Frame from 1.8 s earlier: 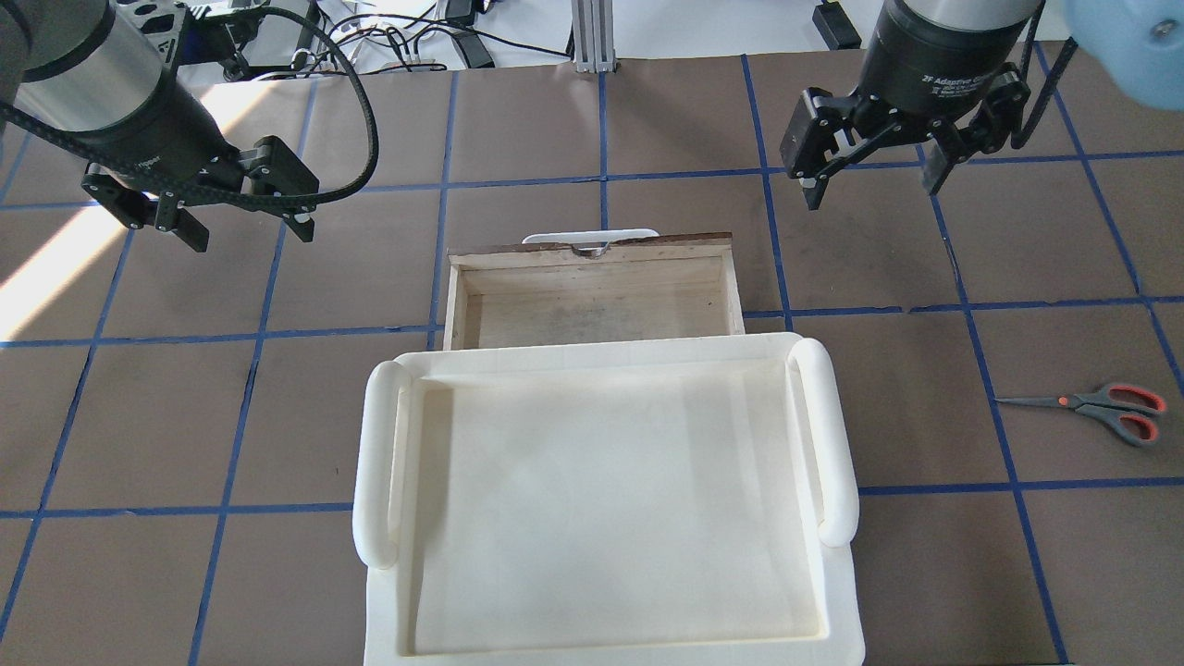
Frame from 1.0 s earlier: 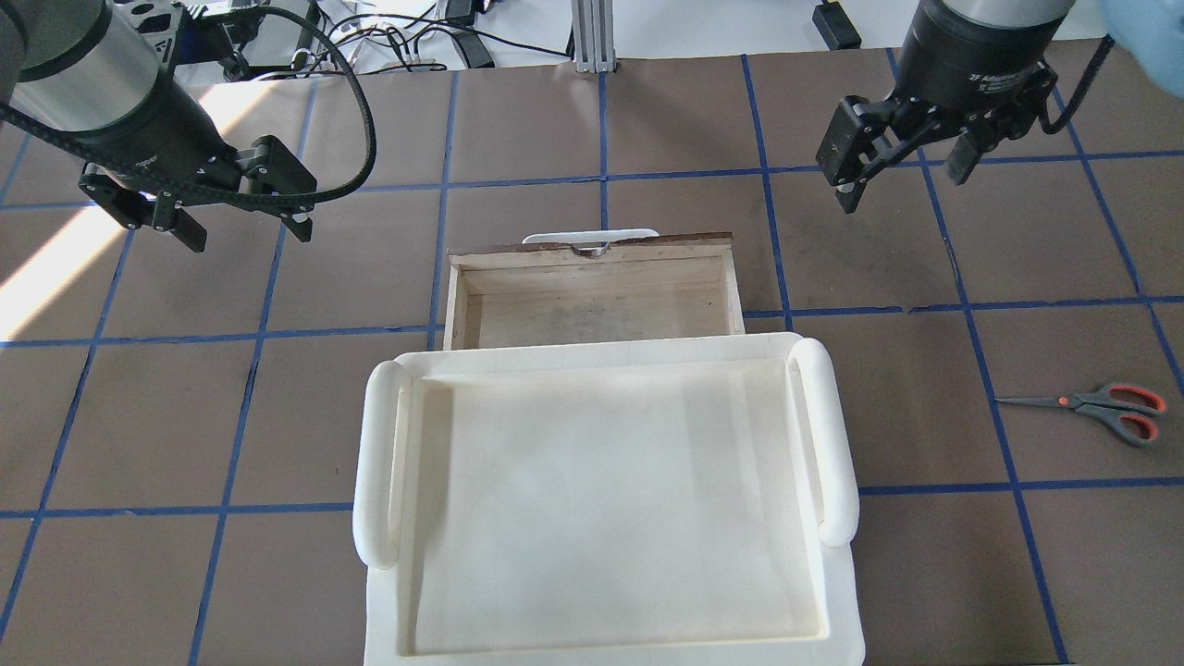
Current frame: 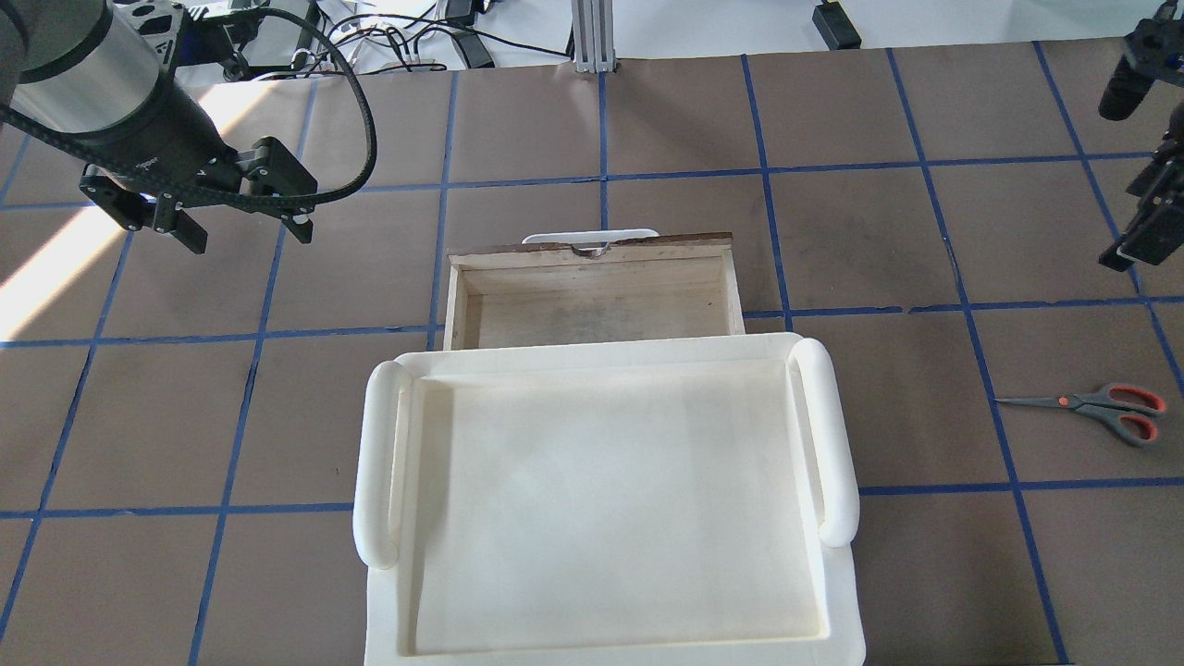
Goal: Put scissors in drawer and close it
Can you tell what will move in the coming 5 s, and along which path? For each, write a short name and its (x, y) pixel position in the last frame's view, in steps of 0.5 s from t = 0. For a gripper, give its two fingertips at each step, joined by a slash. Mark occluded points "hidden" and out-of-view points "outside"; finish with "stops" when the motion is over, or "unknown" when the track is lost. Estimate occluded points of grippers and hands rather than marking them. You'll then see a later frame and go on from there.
scissors with orange-grey handles: (1093, 409) (1093, 409) (1093, 409) (1093, 409) (1093, 409) (1095, 408) (1109, 392) (1121, 297) (1039, 193) (846, 177) (679, 226)
robot's right gripper: (1116, 255)/(1145, 189) (1176, 343)/(1180, 271) (1132, 387)/(1124, 319) (1104, 416)/(1093, 351) (1101, 422)/(1091, 361) (1106, 416)/(1101, 387) (1117, 406)/(1113, 383) (1165, 302)/(1160, 277) (1068, 188)/(1064, 162) (850, 185)/(848, 158) (677, 242)/(674, 216)

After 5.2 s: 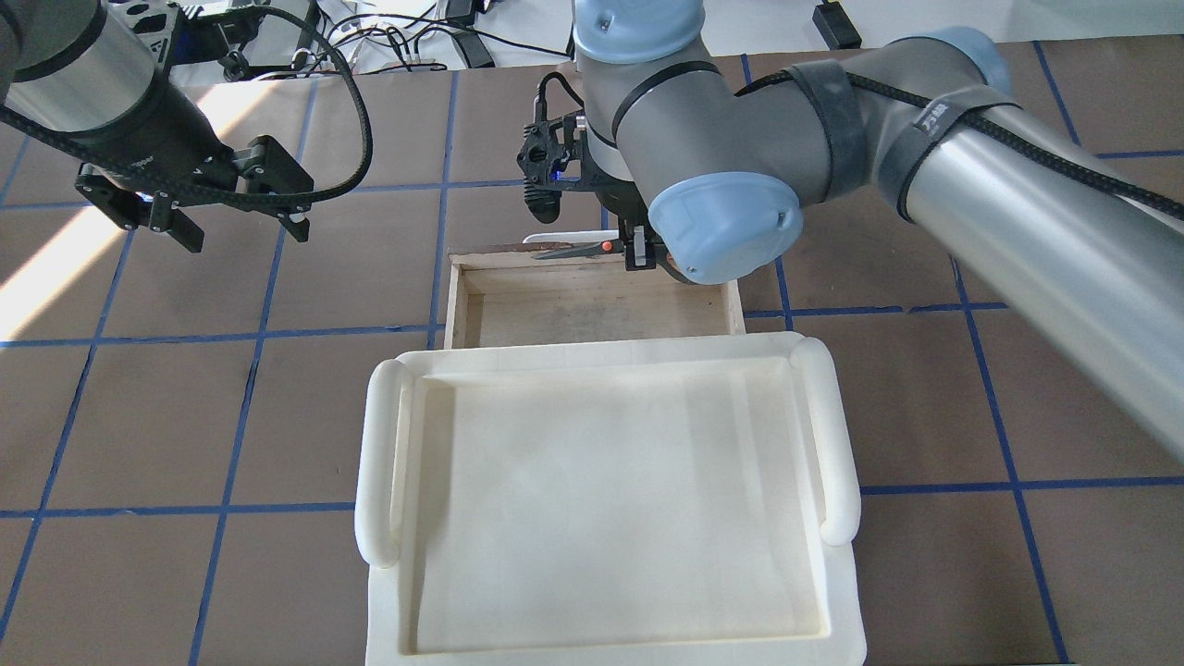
scissors with orange-grey handles: (633, 248) (599, 283) (595, 304) (593, 316) (590, 326) stops
robot's left gripper: (211, 253)/(307, 242) (210, 251)/(306, 240) (211, 251)/(306, 239) (205, 251)/(302, 242) (201, 258)/(299, 250) (205, 246)/(301, 239) (212, 242)/(307, 234) (221, 237)/(313, 229) (242, 213)/(330, 201) (316, 182)/(396, 167) (407, 173)/(480, 153)
robot's right gripper: (642, 263)/(640, 237) (609, 299)/(607, 273) (608, 321)/(608, 296) (602, 337)/(603, 313) (599, 344)/(600, 321) (599, 348)/(600, 323) (597, 358)/(600, 295) (598, 310)/(607, 239) (681, 252)/(708, 179) (791, 206)/(853, 145) (816, 187)/(910, 160)

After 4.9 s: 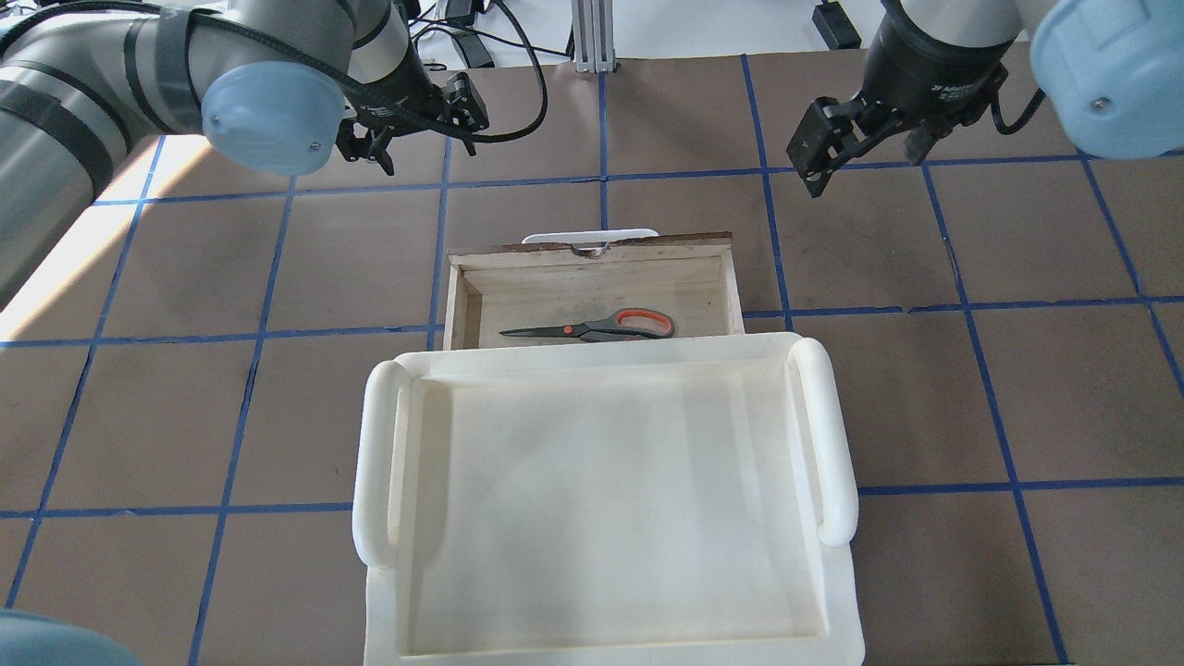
scissors with orange-grey handles: (596, 329) (596, 329) (596, 329) (596, 330) (596, 331) (596, 337) (589, 353) hidden hidden hidden hidden
wooden drawer with white handle: (594, 302) (594, 302) (594, 302) (594, 302) (594, 303) (592, 309) (589, 323) (588, 342) (591, 359) (594, 372) hidden
robot's left gripper: (396, 172)/(470, 152) (474, 193)/(540, 170) (510, 223)/(573, 202) (511, 244)/(576, 223) (509, 257)/(575, 237) (512, 260)/(579, 238) (504, 273)/(573, 252) (496, 291)/(567, 271) (493, 311)/(564, 290) (495, 329)/(566, 309) (501, 348)/(573, 330)
robot's right gripper: (817, 189)/(908, 158) (813, 176)/(915, 172) (816, 177)/(919, 177) (817, 179)/(920, 178) (816, 178)/(919, 178) (816, 180)/(918, 180) (813, 185)/(915, 185) stops

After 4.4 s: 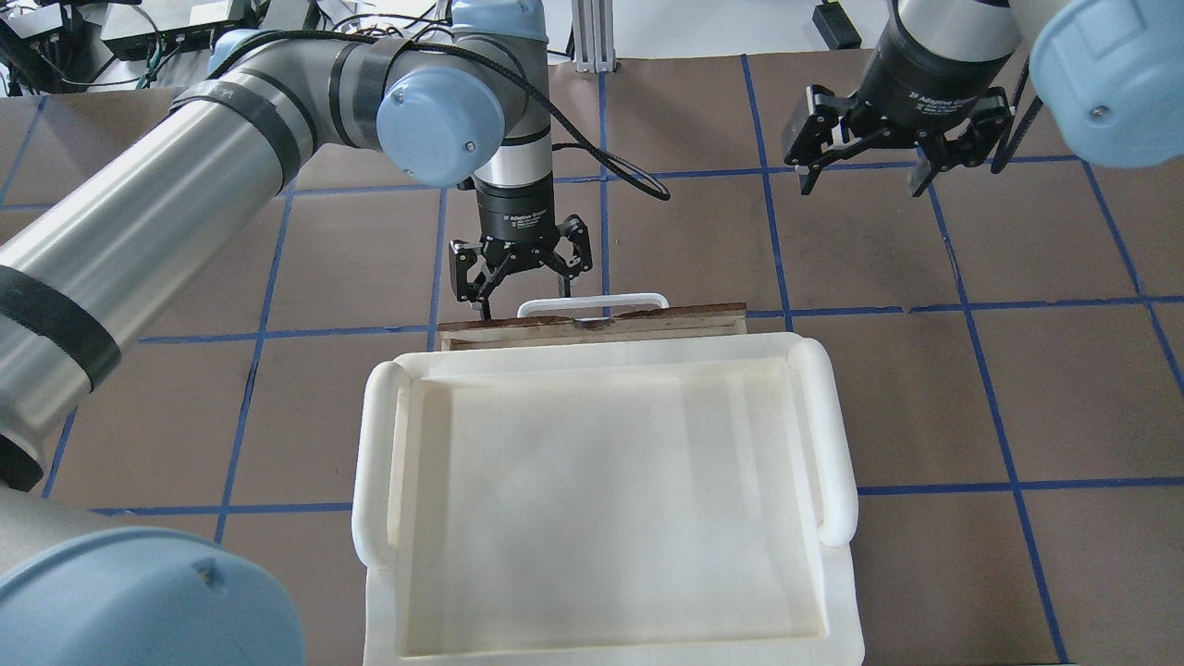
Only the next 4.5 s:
robot's left gripper: (495, 325)/(566, 305) (500, 344)/(572, 325) (507, 361)/(580, 344) (510, 377)/(584, 362) (510, 385)/(584, 372) (506, 376)/(580, 363) (489, 291)/(561, 269) (411, 199)/(484, 173) (349, 151)/(432, 134) (286, 149)/(377, 142)

